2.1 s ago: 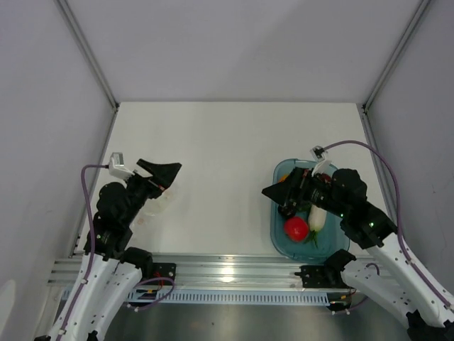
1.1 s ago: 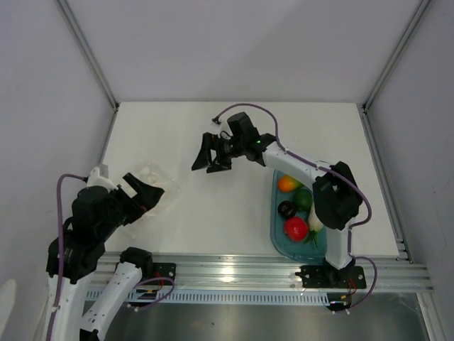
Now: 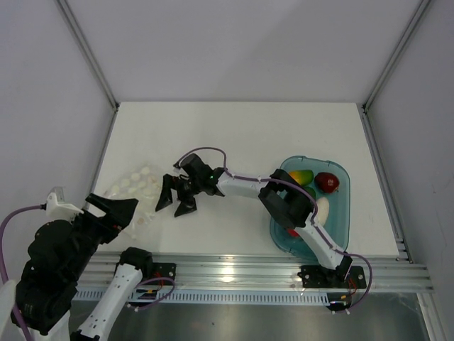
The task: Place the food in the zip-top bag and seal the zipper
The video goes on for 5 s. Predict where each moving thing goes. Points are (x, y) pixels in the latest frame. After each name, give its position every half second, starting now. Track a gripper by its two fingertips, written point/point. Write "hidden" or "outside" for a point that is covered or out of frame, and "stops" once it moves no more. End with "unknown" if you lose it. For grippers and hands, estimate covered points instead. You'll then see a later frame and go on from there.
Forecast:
clear dotted zip-top bag: (139, 198) (139, 198) (144, 193) (182, 161) (201, 149) (204, 143) (205, 142) (206, 140) (205, 143) (200, 145) (186, 152)
robot's left gripper: (118, 212)/(134, 198) (114, 215)/(129, 198) (114, 212)/(130, 195) (131, 204)/(146, 193) (161, 198)/(170, 188) (181, 197)/(185, 182) (184, 185)/(183, 168) (185, 177)/(184, 161) (180, 172)/(178, 159) (181, 171)/(179, 159) (175, 162)/(175, 162)
robot's right gripper: (157, 210)/(174, 216) (148, 204)/(163, 213) (159, 211)/(159, 211) (199, 157)/(199, 157) (225, 147)/(225, 147) (230, 140)/(230, 140) (232, 140)/(232, 140) (232, 140)/(232, 140) (233, 141)/(233, 141) (227, 144)/(227, 144) (223, 145)/(225, 155)

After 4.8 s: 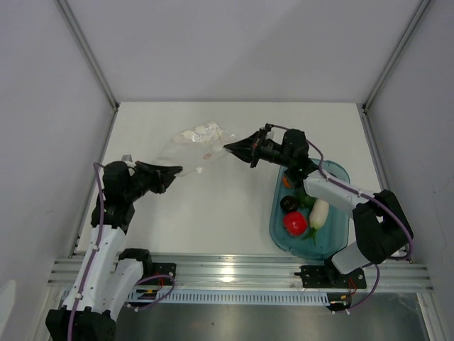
clear dotted zip-top bag: (196, 148) (174, 156) (190, 179) (201, 187) (204, 193) (208, 201) (213, 203) (214, 201) (214, 199) (213, 200) (211, 202)
robot's left gripper: (180, 167)/(180, 167) (165, 157)/(165, 157) (180, 178)/(180, 178) (198, 178)/(198, 178) (207, 177)/(207, 177) (206, 184)/(206, 184) (212, 187)/(212, 187) (216, 184)/(216, 184) (218, 184)/(218, 184) (218, 186)/(218, 186) (218, 188)/(218, 188)
robot's right gripper: (224, 146)/(224, 146) (227, 141)/(234, 149) (214, 168)/(226, 166) (210, 179)/(222, 175) (212, 183)/(222, 180) (239, 192)/(239, 192) (241, 192)/(244, 191) (242, 183)/(259, 180) (293, 188)/(311, 193) (310, 210)/(328, 217) (311, 209)/(326, 216)

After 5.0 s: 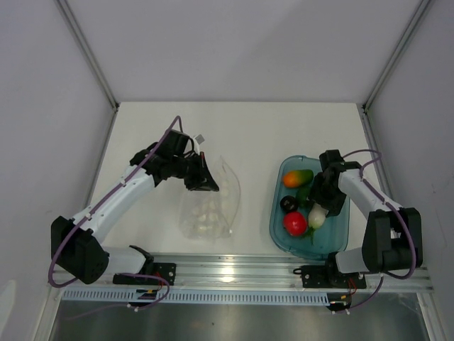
clear dotted zip-top bag: (211, 202) (210, 203) (210, 203) (210, 203) (211, 203) (214, 205) (217, 206) (221, 208) stops
white radish with green leaves: (317, 216) (316, 215) (304, 195) (269, 172) (239, 191) (236, 191) (234, 187) (234, 195) (221, 207) (210, 211) (209, 211)
red tomato: (294, 223) (294, 223) (291, 226) (287, 232) stops
robot's left gripper: (218, 189)/(218, 189) (218, 189)/(218, 189) (219, 190)/(219, 190) (221, 189)/(221, 189) (222, 189)/(222, 189) (222, 190)/(222, 190) (226, 191)/(226, 191) (230, 189)/(230, 189) (229, 193)/(229, 193) stops
robot's right gripper: (311, 207)/(327, 215) (311, 213)/(324, 219) (308, 192)/(321, 199) (248, 167)/(258, 169) (228, 189)/(234, 193) (225, 190)/(235, 195) (223, 181)/(235, 183) (224, 190)/(236, 189) (222, 185)/(243, 182) (251, 164)/(273, 165) (277, 199)/(299, 206)

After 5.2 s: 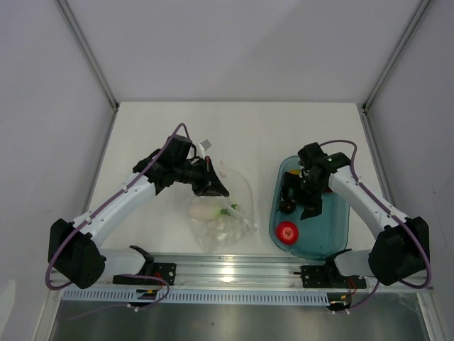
red tomato: (287, 232) (287, 232) (286, 232) (286, 225) (285, 192) (256, 173) (239, 176) (234, 192) (228, 214) (224, 222) (224, 223)
robot's right gripper: (278, 210)/(300, 218) (281, 230)/(303, 239) (275, 231)/(295, 240) (276, 230)/(295, 238) (281, 191)/(299, 198) (254, 172)/(269, 173) (233, 183)/(247, 181) (233, 188)/(248, 185) (233, 188)/(252, 184) (240, 182)/(262, 180) (275, 174)/(295, 182)

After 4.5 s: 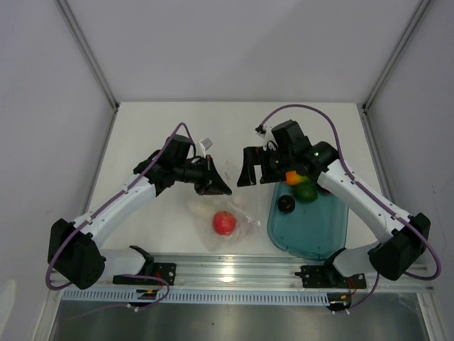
dark purple plum: (286, 204) (286, 204) (286, 204) (286, 204) (286, 204) (285, 203) (270, 204) (255, 206) (239, 207) (224, 208) (223, 208)
robot's right gripper: (239, 184)/(260, 181) (274, 172)/(295, 180) (281, 192)/(299, 206) (282, 198)/(298, 210) (282, 199)/(296, 210) (283, 201)/(292, 209) (286, 194)/(296, 200) (259, 178)/(268, 180) (245, 188)/(256, 188) (242, 188)/(258, 187) (267, 169)/(288, 177)

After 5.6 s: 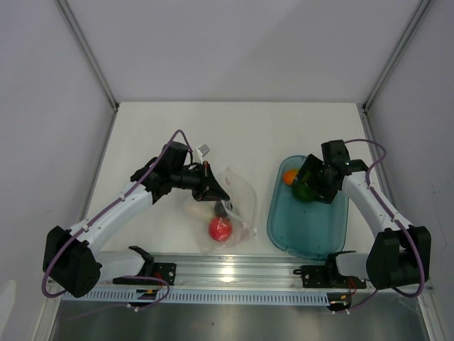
green lime: (305, 190) (306, 191) (308, 191) (310, 188) (313, 185) (309, 186) (307, 187) (306, 189) (304, 187) (289, 172) (261, 170)
robot's right gripper: (294, 184)/(314, 198) (299, 186)/(317, 202) (299, 189)/(316, 203) (305, 196)/(308, 199) (301, 186)/(316, 195) (303, 179)/(325, 189) (304, 179)/(326, 189) (297, 186)/(317, 195) (297, 187)/(312, 193) (283, 172)/(297, 177) (248, 181)/(258, 180)

